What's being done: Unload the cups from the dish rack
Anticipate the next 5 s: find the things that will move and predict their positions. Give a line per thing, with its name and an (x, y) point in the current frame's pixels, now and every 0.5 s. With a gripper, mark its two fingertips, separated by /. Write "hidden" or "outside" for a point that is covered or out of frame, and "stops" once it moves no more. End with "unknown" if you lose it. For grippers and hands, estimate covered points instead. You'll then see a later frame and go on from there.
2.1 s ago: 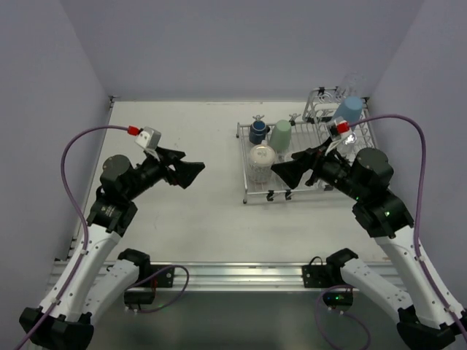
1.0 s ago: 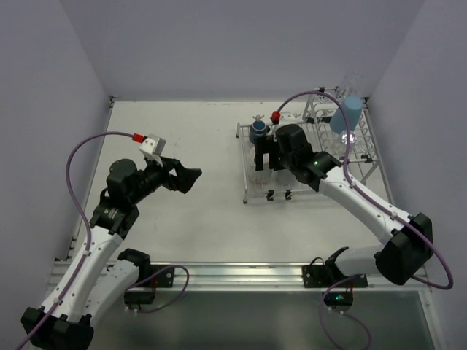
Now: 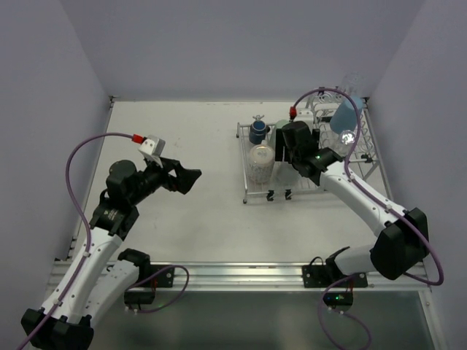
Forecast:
pale blue-white mug: (287, 174) (287, 174) (287, 174) (288, 173) (291, 161) (281, 149) (246, 143) (240, 142) (228, 137) (182, 121) (159, 139)
robot's left gripper: (179, 162)/(200, 171) (180, 162)/(200, 171) (181, 163)/(201, 172) (183, 164)/(203, 173) (196, 162)/(211, 170) (213, 158)/(221, 165) (231, 153)/(234, 160) (236, 151)/(237, 152) (226, 146)/(226, 146) (186, 121)/(186, 121) (165, 140)/(166, 140)
robot's right gripper: (283, 151)/(306, 151) (282, 157)/(305, 158) (282, 158)/(302, 159) (283, 156)/(302, 157) (291, 144)/(311, 146) (285, 124)/(307, 124) (254, 124)/(268, 123) (250, 129)/(262, 129) (239, 137)/(254, 138) (247, 152)/(262, 149) (250, 168)/(266, 163)

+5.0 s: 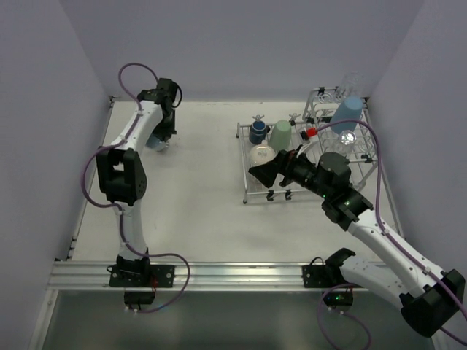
pale blue-white mug: (157, 141) (150, 155) (149, 157) (149, 157) (149, 157) hidden hidden hidden hidden (149, 157) (149, 157)
patterned mug with orange interior: (260, 163) (260, 163) (260, 163) (260, 163) (260, 163) (260, 163) (260, 163) (260, 163) (261, 163) (265, 158) (265, 150)
robot's left gripper: (164, 140)/(164, 140) (156, 156)/(156, 156) (152, 157)/(159, 158) (140, 139)/(166, 141) (162, 122)/(189, 124) (179, 152)/(202, 157) (184, 155)/(205, 161) (191, 159)/(210, 165) (204, 169)/(219, 173) (232, 169)/(241, 172) (240, 160)/(248, 162)
robot's right gripper: (250, 169)/(266, 163) (248, 171)/(264, 165) (247, 171)/(264, 166) (251, 170)/(269, 165) (257, 160)/(283, 158) (250, 158)/(276, 155) (249, 158)/(275, 154) (247, 154)/(271, 150) (256, 160)/(280, 158) (263, 149)/(287, 150) (270, 143)/(290, 147)

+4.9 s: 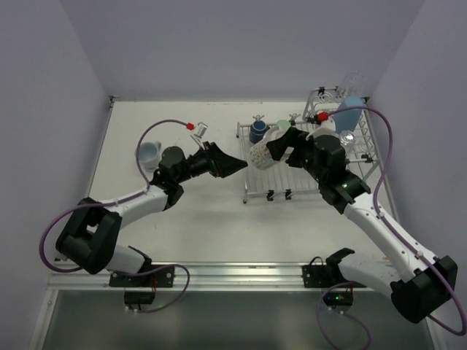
patterned mug with orange interior: (265, 151) (263, 146) (261, 140) (227, 154) (193, 169) (160, 183) (155, 184) stops
robot's left gripper: (239, 161)/(247, 163) (252, 156)/(256, 157) (252, 151)/(252, 151) (243, 154)/(243, 154) (207, 154)/(208, 154) (169, 184)/(170, 184) (163, 184)/(169, 185) (148, 171)/(175, 176) (164, 134)/(190, 141) (177, 158)/(199, 171) (184, 161)/(204, 174)
robot's right gripper: (269, 143)/(290, 147) (269, 141)/(286, 147) (272, 133)/(285, 141) (264, 145)/(278, 151) (263, 155)/(283, 156) (261, 162)/(279, 160) (259, 165)/(277, 162) (255, 167)/(275, 165) (245, 147)/(266, 147) (244, 125)/(262, 123) (252, 124)/(271, 123)

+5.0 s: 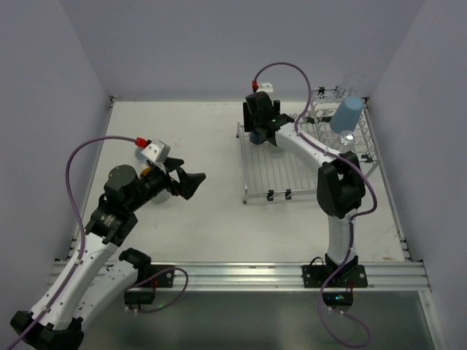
small dark blue mug: (258, 132) (258, 132) (259, 131) (253, 123) (237, 140) (233, 143) (226, 142) (205, 133) (189, 149) (185, 152) (182, 153)
robot's left gripper: (184, 161)/(204, 174) (185, 161)/(205, 174) (187, 162)/(208, 174) (204, 158)/(219, 166) (219, 150)/(227, 153) (224, 149)/(228, 150) (228, 146)/(228, 146) (209, 126)/(209, 126) (194, 156)/(194, 157) (191, 153)/(192, 153) (188, 155)/(190, 156)
robot's right gripper: (252, 124)/(271, 122) (249, 127)/(268, 126) (253, 125)/(267, 124) (253, 109)/(268, 110) (241, 132)/(250, 135) (240, 131)/(247, 135) (239, 136)/(243, 140) (243, 147)/(256, 149) (252, 157)/(267, 154) (249, 160)/(266, 157) (249, 160)/(266, 157)

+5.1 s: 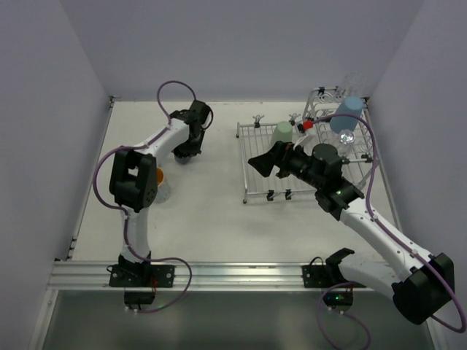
light green cup: (280, 136) (280, 136) (280, 136) hidden (280, 136) (280, 136) (268, 138) (246, 151) (243, 156) (238, 154) (219, 129)
robot's left gripper: (188, 155)/(190, 155) (179, 151)/(193, 155) (169, 111)/(197, 114) (169, 156)/(193, 165) (176, 154)/(199, 165) (183, 155)/(204, 166) (209, 164)/(219, 169) (228, 162)/(233, 168) (224, 162)/(233, 167) (232, 161)/(234, 162) (221, 132)/(221, 133)
robot's right gripper: (250, 160)/(267, 157) (252, 156)/(272, 154) (263, 140)/(289, 140) (266, 129)/(292, 129) (272, 126)/(297, 128) (274, 128)/(291, 128) (265, 122)/(280, 123) (247, 146)/(256, 147) (251, 149)/(259, 150) (246, 149)/(253, 151) (243, 159)/(257, 161)

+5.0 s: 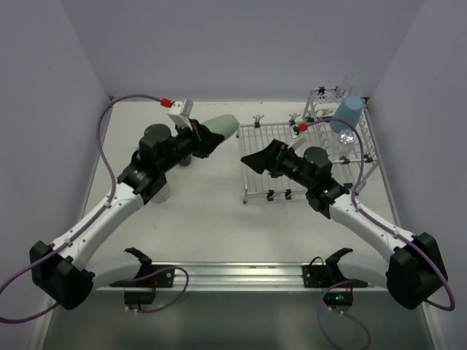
light green cup: (220, 128) (209, 138) (207, 144) (206, 144) (209, 147) (212, 147) stops
robot's left gripper: (222, 136)/(222, 136) (215, 149)/(216, 149) (216, 148)/(216, 148) (213, 150)/(214, 150) (214, 152)/(216, 153) (207, 148)/(223, 156) (197, 125)/(222, 133) (191, 137)/(215, 148) (196, 160)/(216, 174) (199, 163)/(218, 178) (200, 163)/(220, 178)
robot's right gripper: (242, 158)/(256, 160) (253, 164)/(272, 163) (255, 167)/(274, 165) (255, 166)/(274, 164) (255, 166)/(274, 164) (256, 167)/(275, 165) (257, 165)/(277, 162) (284, 108)/(312, 106) (337, 123)/(370, 133) (331, 134)/(361, 144) (333, 133)/(354, 139)

